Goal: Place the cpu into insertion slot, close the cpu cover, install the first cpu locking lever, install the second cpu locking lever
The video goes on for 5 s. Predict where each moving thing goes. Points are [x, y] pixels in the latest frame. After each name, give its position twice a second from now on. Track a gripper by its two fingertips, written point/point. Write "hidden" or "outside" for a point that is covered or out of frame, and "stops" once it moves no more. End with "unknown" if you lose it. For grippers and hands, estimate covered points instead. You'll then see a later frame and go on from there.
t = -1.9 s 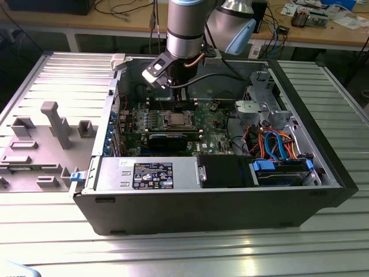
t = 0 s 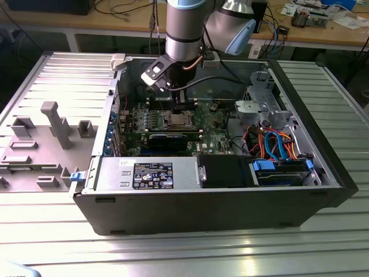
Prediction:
gripper: [176, 114]/[176, 114] [176, 114]/[176, 114] [176, 115]/[176, 115] [176, 116]/[176, 115] [173, 118]/[173, 117] [172, 119]/[172, 119] [171, 119]/[171, 119] [171, 120]/[171, 119] [175, 119]/[175, 119] [176, 117]/[176, 117] [176, 115]/[176, 115]

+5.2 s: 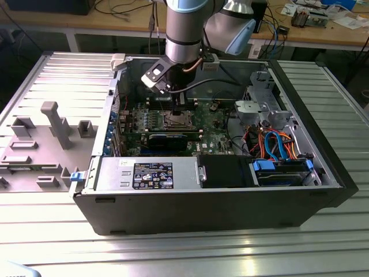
gripper: [176, 115]/[176, 115] [176, 114]/[176, 114] [176, 113]/[176, 113] [176, 113]/[176, 113] [176, 113]/[176, 113] [176, 112]/[176, 112] [177, 111]/[176, 111] [177, 110]/[177, 110] stops

